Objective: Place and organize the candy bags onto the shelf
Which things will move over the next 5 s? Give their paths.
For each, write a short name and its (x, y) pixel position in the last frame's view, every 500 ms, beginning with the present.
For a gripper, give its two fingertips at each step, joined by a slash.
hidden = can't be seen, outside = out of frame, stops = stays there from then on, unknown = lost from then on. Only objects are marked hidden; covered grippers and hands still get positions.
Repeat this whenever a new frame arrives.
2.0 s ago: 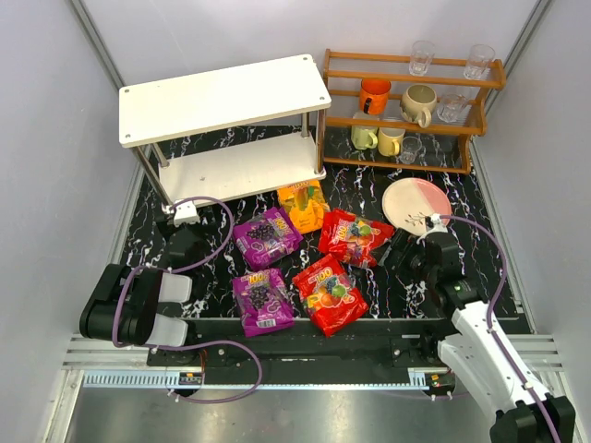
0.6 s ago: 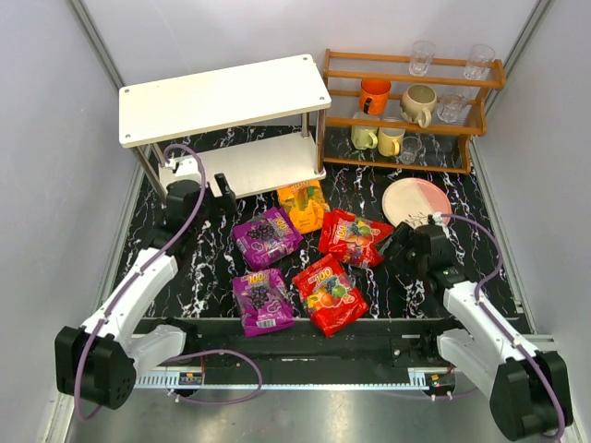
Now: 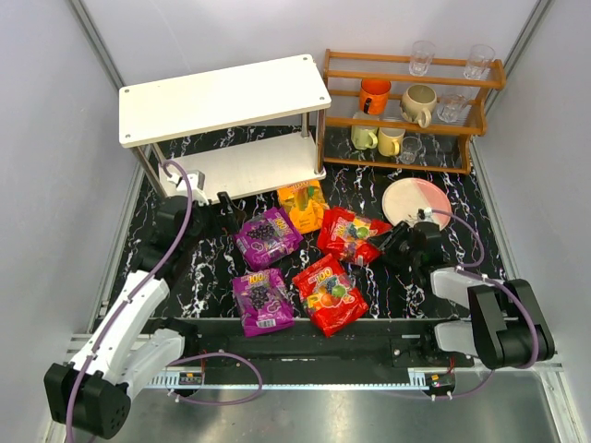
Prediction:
red candy bag: (352, 236) (371, 191) (350, 127) (311, 55) (269, 55) (231, 71) (200, 98) (205, 118) stops
robot's left gripper: (215, 216)/(244, 213) (215, 223)/(244, 221) (214, 230)/(243, 229) (215, 236)/(244, 237) (219, 237)/(248, 240) stops
robot's right gripper: (369, 240)/(373, 244) (384, 196)/(384, 196) (362, 124)/(362, 124) (318, 32)/(318, 32) (279, 58)/(279, 58) (223, 91)/(226, 87) (194, 120)/(213, 91) (208, 69)/(239, 38) (209, 103)/(234, 85) (217, 99)/(240, 86) (213, 112)/(234, 101)

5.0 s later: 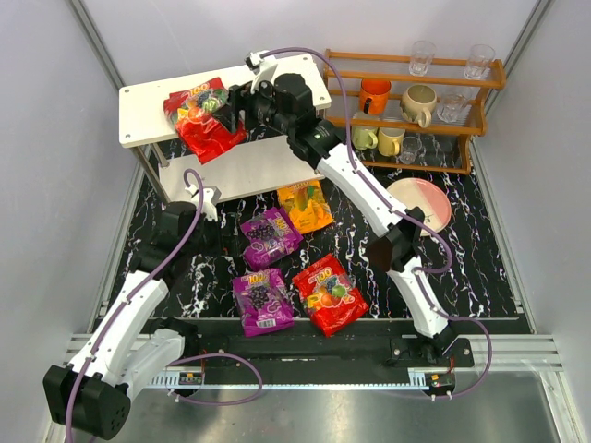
red candy bag: (204, 119) (206, 117) (213, 106) (215, 106) (215, 106) (218, 107) (217, 106) (214, 103) (196, 100) (176, 99) (174, 98)
robot's left gripper: (221, 239)/(249, 241) (221, 239)/(249, 241) (221, 238)/(249, 241) (199, 178)/(230, 187) (206, 124)/(239, 121) (181, 101)/(214, 94) (180, 106)/(210, 97) (191, 102)/(196, 101) (172, 94)/(172, 94) (154, 93)/(154, 93) (151, 92)/(151, 92)
robot's right gripper: (214, 114)/(233, 103) (220, 106)/(220, 106) (221, 91)/(232, 89) (261, 69)/(291, 60) (366, 174)/(392, 165) (375, 205)/(402, 200) (377, 213)/(403, 209) (380, 217)/(405, 214) (379, 220)/(404, 217) (377, 222)/(402, 219) (378, 228)/(403, 225)

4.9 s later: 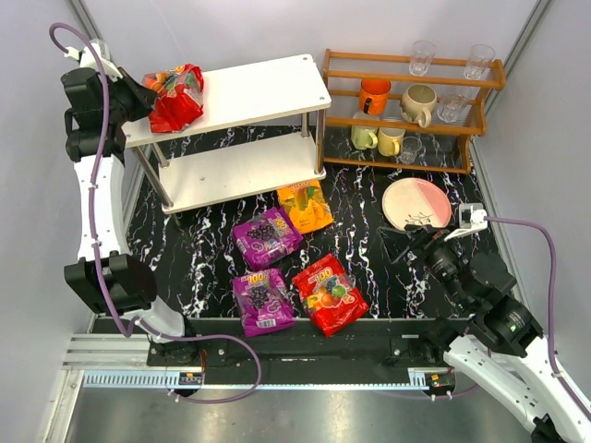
red candy bag: (329, 294) (329, 294) (329, 294) (329, 294) (330, 286) (318, 205) (278, 125) (230, 92) (230, 90) (235, 86) (233, 85)
robot's left gripper: (152, 92)/(153, 92) (134, 96)/(153, 87) (137, 109)/(162, 99) (167, 148)/(190, 142) (178, 169)/(200, 165) (187, 191)/(209, 187) (188, 198)/(210, 193) stops
robot's right gripper: (379, 227)/(404, 224) (377, 233)/(402, 231) (351, 259)/(377, 257) (339, 293)/(361, 293) (343, 285)/(343, 285) (326, 207)/(326, 207) (285, 126)/(285, 126) (232, 87)/(232, 87) (235, 82)/(235, 82) (245, 74)/(245, 74) (242, 76)/(242, 76)

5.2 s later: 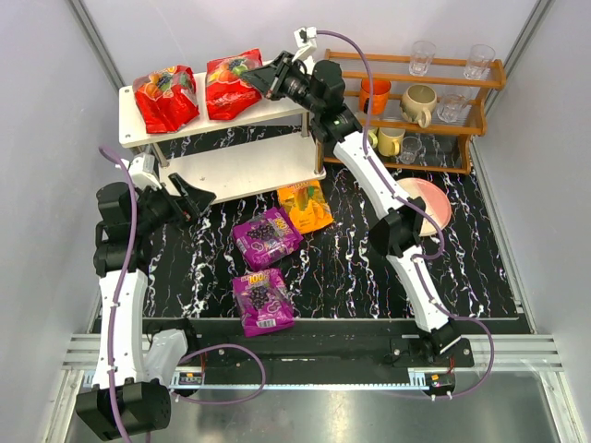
purple candy bag: (262, 302) (262, 302) (262, 302) (262, 302) (261, 302) (270, 296) (328, 275) (346, 272) (315, 281) (305, 282) (298, 278)
robot's left gripper: (192, 199)/(213, 194) (193, 199)/(214, 194) (192, 201)/(214, 195) (186, 205)/(210, 197) (185, 205)/(209, 196) (185, 208)/(210, 199) stops
robot's right gripper: (241, 77)/(241, 77) (234, 78)/(241, 78) (258, 61)/(280, 58) (287, 231)/(311, 223) (276, 298)/(299, 293) (278, 298)/(278, 298) (332, 276)/(332, 276) (343, 267)/(343, 267) (269, 298)/(287, 284) (303, 272)/(326, 269) (317, 287)/(321, 288)

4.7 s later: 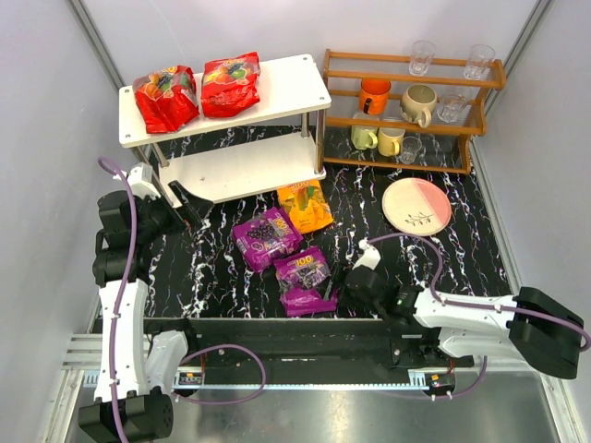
purple candy bag: (305, 281) (293, 276) (259, 237) (241, 199) (215, 182) (208, 170) (206, 173) stops
robot's left gripper: (187, 211)/(211, 202) (186, 211)/(211, 202) (168, 200)/(196, 189) (155, 199)/(185, 185) (155, 199)/(185, 186) (155, 198)/(185, 185) (155, 198)/(185, 185) (157, 197)/(186, 184) (158, 200)/(187, 187) (160, 203)/(189, 191) (162, 203)/(191, 192)
robot's right gripper: (317, 289)/(338, 292) (308, 282)/(308, 282) (270, 242)/(270, 242) (249, 199)/(249, 199) (226, 181)/(226, 181) (219, 168)/(219, 168) (214, 173)/(214, 173) (215, 188)/(228, 183) (249, 209)/(265, 204) (270, 231)/(290, 227) (292, 243)/(292, 243)

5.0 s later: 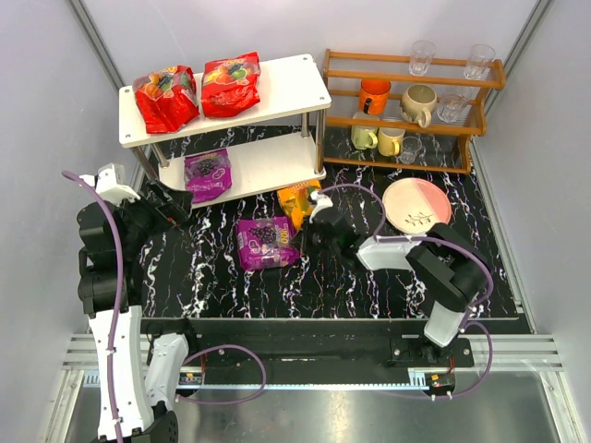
purple candy bag: (267, 243) (267, 243) (265, 242) (258, 240) (258, 240) (258, 240) (277, 248) (323, 261) (348, 272) (343, 270) (337, 267)
robot's left gripper: (162, 203)/(191, 192) (165, 203)/(193, 192) (166, 204)/(194, 193) (166, 204)/(194, 193) (167, 204)/(195, 193) (167, 204)/(195, 193) (167, 204)/(195, 193) (169, 207)/(196, 196) (169, 208)/(196, 197) (172, 210)/(199, 200) (173, 211)/(199, 200)
robot's right gripper: (291, 243)/(291, 243) (307, 242)/(325, 239) (292, 253)/(308, 255) (301, 257)/(301, 257) (286, 236)/(299, 240) (281, 241)/(294, 247) (291, 248)/(291, 248) (350, 253)/(350, 253) (323, 259)/(330, 258) (327, 248)/(343, 246) (330, 258)/(340, 257)

